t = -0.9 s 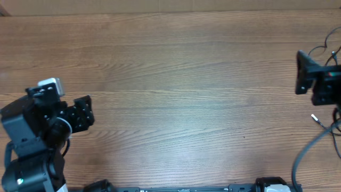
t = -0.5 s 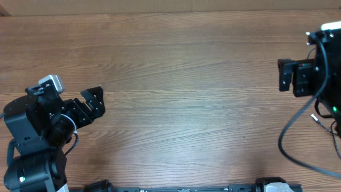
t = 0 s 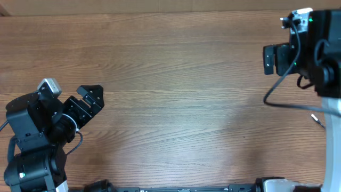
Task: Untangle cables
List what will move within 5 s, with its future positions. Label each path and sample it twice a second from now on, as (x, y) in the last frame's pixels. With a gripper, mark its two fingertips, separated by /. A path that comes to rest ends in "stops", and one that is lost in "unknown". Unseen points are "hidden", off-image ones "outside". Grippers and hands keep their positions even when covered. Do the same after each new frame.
robot's left gripper: (81, 106)/(100, 87) (36, 68)/(71, 61) (42, 86)/(78, 82) (61, 105)/(91, 100) (73, 113)/(98, 104) (76, 118)/(103, 109) (82, 114)/(112, 111) stops
robot's right gripper: (264, 56)/(301, 49) (257, 56)/(292, 49) (257, 56)/(292, 49) (257, 56)/(292, 49) (257, 56)/(292, 49) (257, 56)/(292, 49) (257, 56)/(292, 49) (257, 56)/(292, 49) (257, 56)/(291, 49) (255, 1)/outside (279, 22)/(325, 16)

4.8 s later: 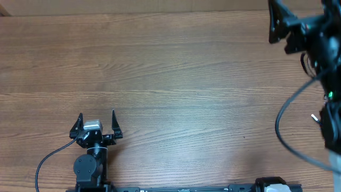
robot's right gripper: (273, 4)/outside (280, 55)/(319, 55) (264, 85)/(293, 87) (259, 101)/(285, 102) (265, 100)/(291, 102) (258, 102)/(287, 104) (252, 106)/(279, 107) (249, 107)/(277, 107) (249, 108)/(279, 106) stops

